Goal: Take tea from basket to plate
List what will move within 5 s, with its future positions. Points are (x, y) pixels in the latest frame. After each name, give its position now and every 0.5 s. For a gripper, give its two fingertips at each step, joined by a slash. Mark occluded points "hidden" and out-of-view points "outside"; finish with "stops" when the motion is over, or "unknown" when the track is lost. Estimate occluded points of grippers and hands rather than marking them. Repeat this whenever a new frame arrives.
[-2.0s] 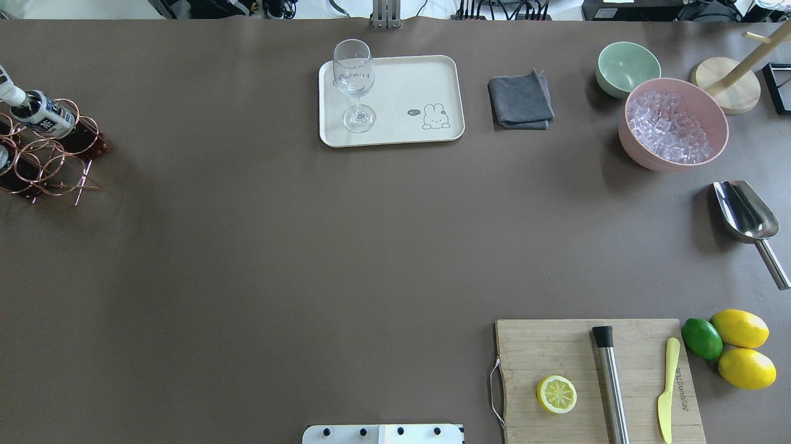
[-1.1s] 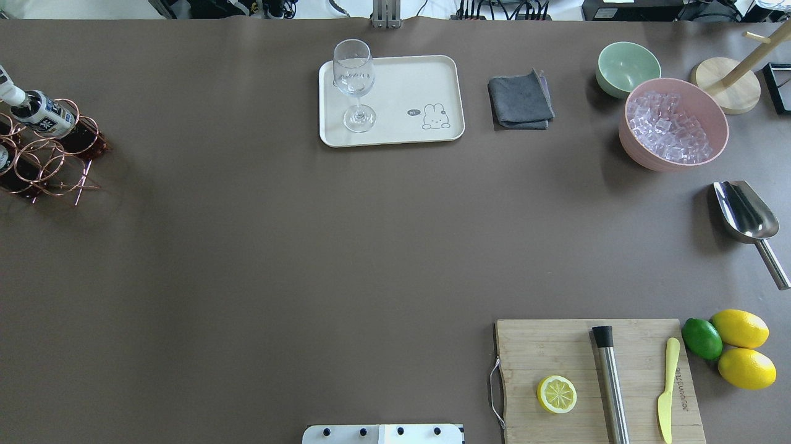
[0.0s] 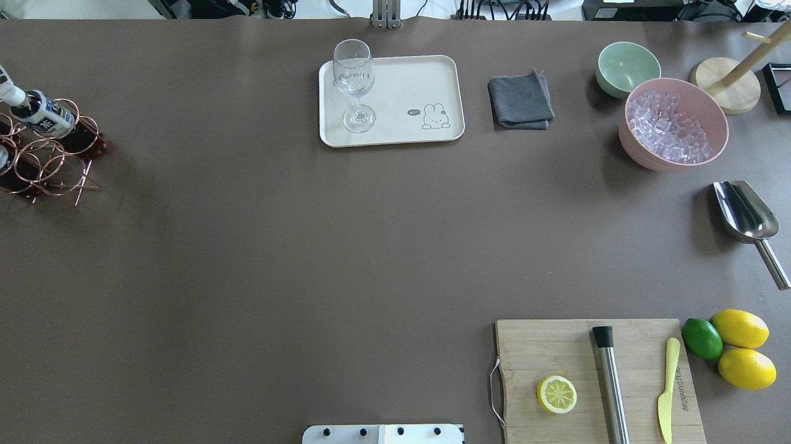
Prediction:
copper wire basket: (25, 148) (25, 148) (25, 148) (25, 148) (25, 149) (28, 144) (52, 125) (104, 123) (194, 140) (268, 170) (328, 205)
tea bottle with white cap: (57, 123) (57, 123) (57, 123) (57, 124) (57, 124) (61, 118) (87, 101) (149, 98) (243, 105) (319, 131) (378, 165)
tea bottle with white cap: (1, 163) (1, 163) (1, 163) (1, 163) (1, 163) (3, 157) (24, 139) (80, 137) (182, 155) (260, 183) (322, 221)
tea bottle with white cap: hidden hidden hidden hidden hidden hidden (7, 98) (48, 95) (140, 112) (212, 136) (270, 173)
robot's left gripper: outside outside outside outside outside outside outside (22, 36)/(19, 49) (127, 61)/(125, 74) (240, 76)/(240, 90) (317, 116)/(319, 130)

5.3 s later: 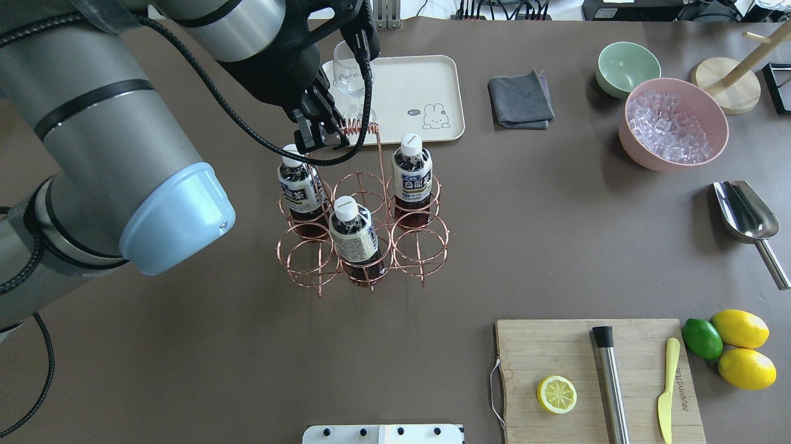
copper wire basket: (362, 224) (356, 238) (353, 244) (353, 245) (357, 241) (361, 236) stops
tea bottle with white cap: (412, 184) (402, 203) (399, 209) (398, 208) (400, 201) (403, 194) (405, 187) (407, 193) stops
tea bottle with white cap: (356, 242) (350, 257) (349, 262) (349, 262) (352, 257) (357, 251) (362, 246) (357, 249) stops
tea bottle with white cap: (303, 194) (296, 211) (294, 217) (294, 218) (297, 215) (301, 211) stops
robot's left gripper: (344, 135)/(346, 150) (348, 161)/(350, 176) (347, 167)/(349, 182) (346, 168)/(348, 183) (345, 168)/(347, 183) (344, 166)/(345, 180) (341, 166)/(343, 180) stops
robot's right gripper: outside outside (766, 101)/outside (664, 92)/(692, 64) (568, 117)/(594, 89) (522, 152)/(541, 118) (462, 183)/(474, 138) (432, 189)/(443, 140) (414, 196)/(425, 146) (397, 181)/(411, 134) (394, 177)/(409, 131)

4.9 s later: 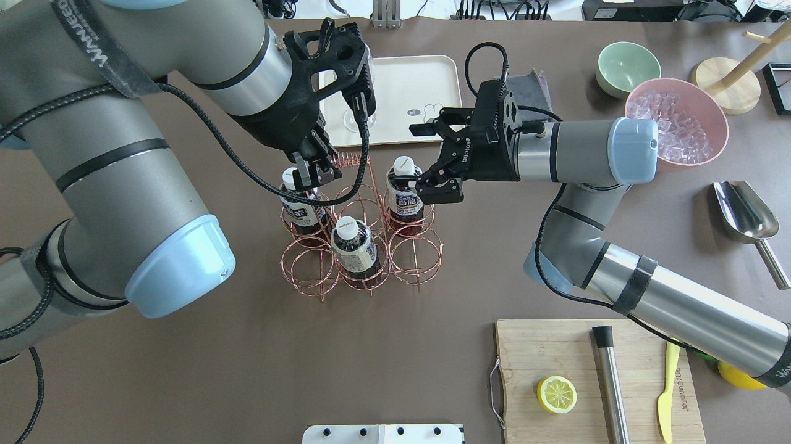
copper wire basket: (361, 234) (361, 234) (361, 235) (359, 236) (358, 237) (362, 233) (361, 229) (360, 224) (319, 191) (257, 147) (165, 125)
tea bottle with white cap: (405, 196) (406, 196) (406, 194) (403, 188) (401, 172) (406, 127) (415, 94) (423, 62) (422, 62) (418, 76) (426, 76)
tea bottle with white cap: (356, 252) (356, 252) (356, 252) (354, 253) (353, 254) (357, 251) (355, 246) (353, 242) (311, 210) (249, 166) (150, 141)
tea bottle with white cap: (304, 208) (304, 208) (304, 208) (303, 208) (303, 209) (303, 209) (301, 206) (300, 203) (259, 170) (198, 124) (103, 98)
robot's left gripper: (337, 167)/(339, 181) (337, 168)/(339, 182) (337, 168)/(339, 182) (337, 168)/(339, 182) (337, 168)/(339, 182) (336, 168)/(338, 182) (336, 168)/(338, 182) (331, 160)/(333, 174) (293, 115)/(295, 130) (199, 66)/(200, 80) (72, 45)/(72, 59)
robot's right gripper: (395, 178)/(410, 131) (391, 178)/(406, 132) (386, 168)/(393, 148) (380, 162)/(386, 146) (373, 135)/(381, 119) (375, 71)/(384, 54) (376, 18)/(388, 2) outside outside (412, 20)/(428, 14) (418, 26)/(433, 19)

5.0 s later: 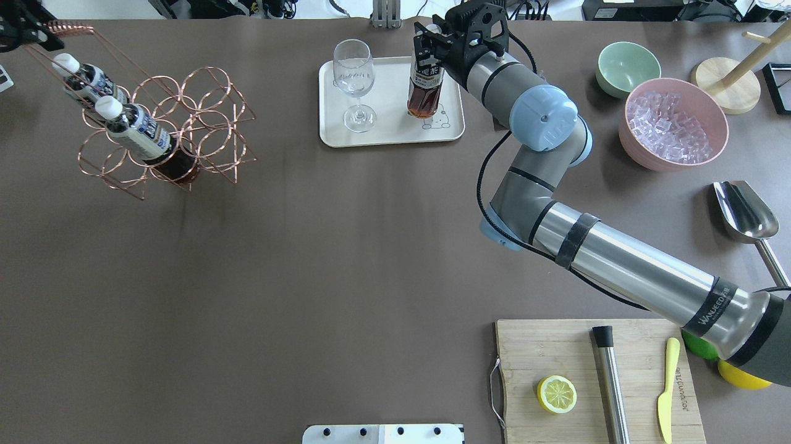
copper wire basket: (163, 125) (75, 129) (38, 130) (24, 133) (24, 134) (22, 141) (21, 148) stops
tea bottle with white cap: (148, 141) (48, 147) (13, 152) (0, 156) (0, 153) (0, 159) (0, 166) stops
tea bottle with white cap: (101, 97) (10, 103) (0, 118) hidden hidden hidden hidden hidden hidden hidden hidden
robot's left gripper: (70, 45)/(70, 59) outside outside outside outside outside outside outside outside outside outside
robot's right gripper: (418, 25)/(433, 19) (426, 14)/(441, 8) (427, 15)/(443, 8) (425, 18)/(441, 12) (423, 23)/(438, 16) (422, 27)/(442, 19) (413, 34)/(456, 16) (411, 26)/(455, 8) (422, 18)/outside (480, 57)/(527, 34) (575, 114)/(619, 93)

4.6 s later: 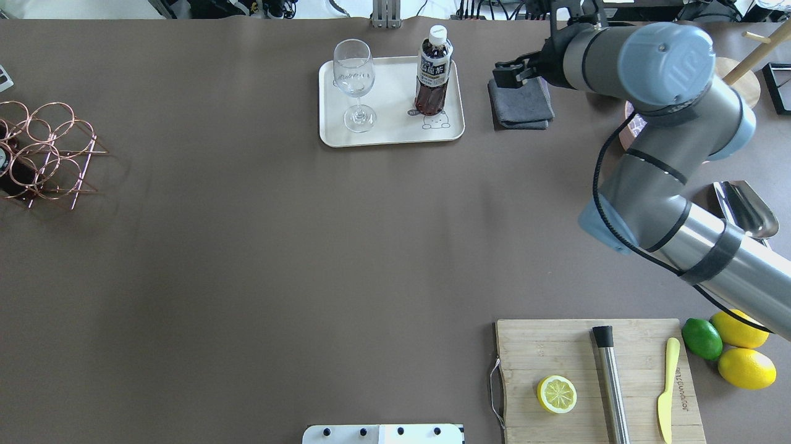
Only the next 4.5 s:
robot's right gripper: (499, 68)/(545, 45) (594, 125)/(638, 107) (708, 155)/(755, 149) outside outside outside outside stops

